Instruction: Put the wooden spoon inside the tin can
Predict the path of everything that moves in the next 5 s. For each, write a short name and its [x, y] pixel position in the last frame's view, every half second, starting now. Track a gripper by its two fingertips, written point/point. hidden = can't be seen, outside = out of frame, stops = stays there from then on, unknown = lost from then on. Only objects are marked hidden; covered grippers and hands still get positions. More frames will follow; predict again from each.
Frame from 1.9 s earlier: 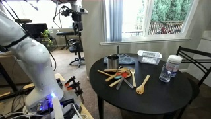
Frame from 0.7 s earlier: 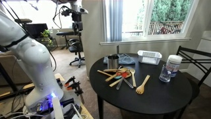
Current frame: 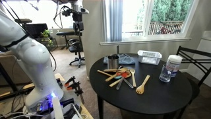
gripper: [81, 36]/[77, 36] [96, 37]/[92, 36] [105, 45]/[101, 43] [109, 51]/[106, 49] [109, 51]/[107, 50] [115, 55]/[112, 53] [125, 58]/[123, 56] stops

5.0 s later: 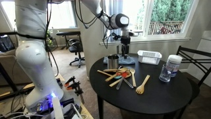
gripper: [125, 59]/[123, 57] [128, 66]/[126, 64] [130, 70]/[128, 68] [131, 71]/[129, 67] [128, 71]/[125, 67] [128, 72]/[125, 68] [129, 73]/[125, 69] [129, 73]/[125, 69] [129, 74]/[126, 70] stops

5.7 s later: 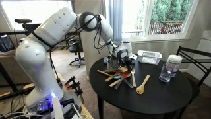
dark wooden spoon: [123, 74] [123, 72] [123, 68] [122, 61] [120, 56] [118, 53] [116, 51] [115, 50] [114, 46] [113, 44] [114, 49]
gripper: [130, 73]/[129, 71] [131, 72]/[130, 71] [131, 66]/[131, 66] [131, 60]/[130, 59] [128, 54]/[127, 53] [126, 49]/[126, 49] [122, 45]/[122, 45] [120, 45]/[120, 44] [119, 39]/[119, 39] [118, 37]/[117, 37] [117, 43]/[117, 43]

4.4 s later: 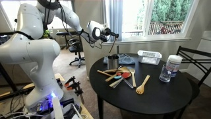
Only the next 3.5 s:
dark wooden spoon: [113, 43] [113, 48] [114, 52] [116, 55] stops
gripper: [118, 37]/[118, 36] [117, 42]/[117, 42] [118, 44]/[117, 44] [119, 48]/[117, 47] [119, 52]/[115, 51] [120, 52]/[115, 50] [119, 50]/[114, 48] [118, 51]/[114, 48]

